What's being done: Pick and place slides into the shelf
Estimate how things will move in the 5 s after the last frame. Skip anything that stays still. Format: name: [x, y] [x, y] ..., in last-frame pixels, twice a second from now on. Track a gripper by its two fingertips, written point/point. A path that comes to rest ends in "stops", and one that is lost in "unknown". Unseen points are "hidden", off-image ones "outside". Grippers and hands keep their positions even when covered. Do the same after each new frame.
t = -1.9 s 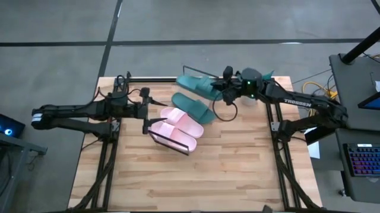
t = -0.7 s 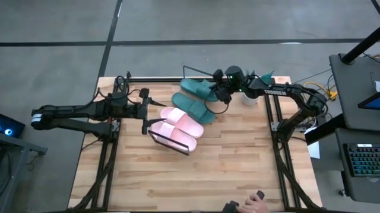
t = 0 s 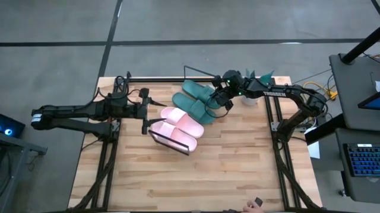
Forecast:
robot's left gripper: [164, 104]/[164, 116] [164, 104]/[164, 116] [164, 104]/[164, 115] [164, 103]/[165, 114] [164, 121]/[163, 123] [155, 122]/[155, 123] [147, 122]/[147, 122] stops
robot's right gripper: [210, 97]/[210, 97] [211, 98]/[210, 95] [210, 102]/[208, 96] [209, 91]/[209, 84] [213, 92]/[214, 86] [211, 93]/[212, 87] [211, 93]/[212, 87] [212, 99]/[212, 96] [227, 106]/[227, 106] [235, 121]/[235, 121] [241, 125]/[241, 125]

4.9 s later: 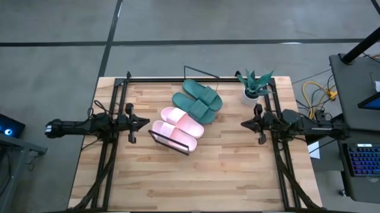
robot's left gripper: [149, 120]/[149, 121] [149, 126]/[149, 126] stops

